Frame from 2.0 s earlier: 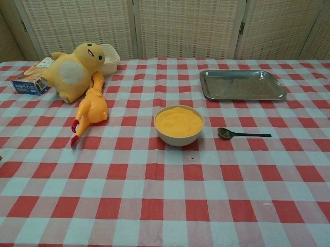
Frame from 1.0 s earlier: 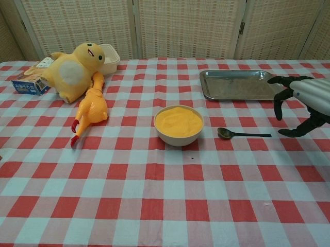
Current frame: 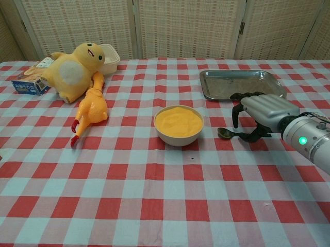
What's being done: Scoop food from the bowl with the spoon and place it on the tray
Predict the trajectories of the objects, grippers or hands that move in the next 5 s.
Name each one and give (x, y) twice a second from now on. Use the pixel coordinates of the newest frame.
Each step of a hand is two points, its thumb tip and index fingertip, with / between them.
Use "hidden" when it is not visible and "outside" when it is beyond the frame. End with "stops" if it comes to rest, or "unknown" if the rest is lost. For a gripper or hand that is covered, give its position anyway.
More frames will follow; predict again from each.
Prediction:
dark spoon: (242, 134) (242, 134) (242, 134) (244, 133) (242, 122) (227, 112) (201, 115) (193, 119) (197, 121) stops
right robot hand: (239, 134)/(236, 127) (236, 134)/(235, 130) (236, 136)/(234, 132) (236, 134)/(235, 131) (232, 124)/(233, 121) (218, 114)/(219, 111) (194, 118)/(195, 115) (188, 122)/(187, 120) (191, 124)/(190, 121) (192, 125)/(192, 122) (192, 125)/(180, 102)

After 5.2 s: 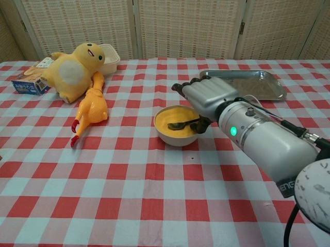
dark spoon: (194, 121) (194, 121) (194, 121) (194, 121) (195, 121) (195, 120) (194, 119) (193, 114) (193, 111) (197, 117) (195, 110)
right robot hand: (191, 125)/(173, 88) (203, 114)/(186, 79) (218, 114)/(214, 106) (218, 117)/(215, 110) (218, 117)/(217, 111) (219, 116)/(218, 111) (219, 114)/(217, 110) (219, 109)/(217, 107) (220, 105)/(217, 104) (223, 108)/(220, 108) (221, 103)/(219, 102)

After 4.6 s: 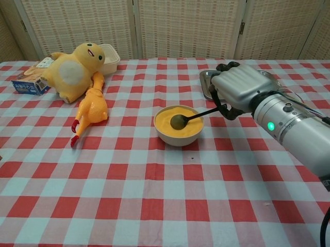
dark spoon: (196, 116) (195, 109) (194, 118) (194, 115) (197, 106) (196, 106) (193, 112) (194, 110) (194, 110) (193, 116) (193, 113)
right robot hand: (222, 108)/(220, 107) (221, 102)/(219, 101) (220, 111)/(218, 110) (218, 108)/(216, 106) (222, 99)/(220, 97) (221, 100)/(219, 99) (217, 106)/(215, 105) (219, 102)/(217, 101) (218, 104)/(216, 103) (218, 110)/(216, 108) (219, 106)/(217, 105)

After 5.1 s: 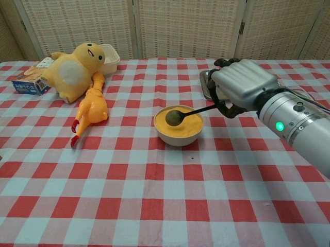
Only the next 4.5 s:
dark spoon: (193, 112) (192, 120) (192, 114) (196, 106) (207, 97) (226, 81) (244, 76) (241, 92) (241, 95) (241, 95)
right robot hand: (220, 105)/(218, 104) (218, 111)/(215, 110) (216, 105)/(214, 104) (224, 103)/(221, 102) (233, 97)/(231, 96) (251, 83)/(249, 81) (268, 75)/(266, 68) (267, 79)/(264, 50) (284, 82)/(273, 41) outside

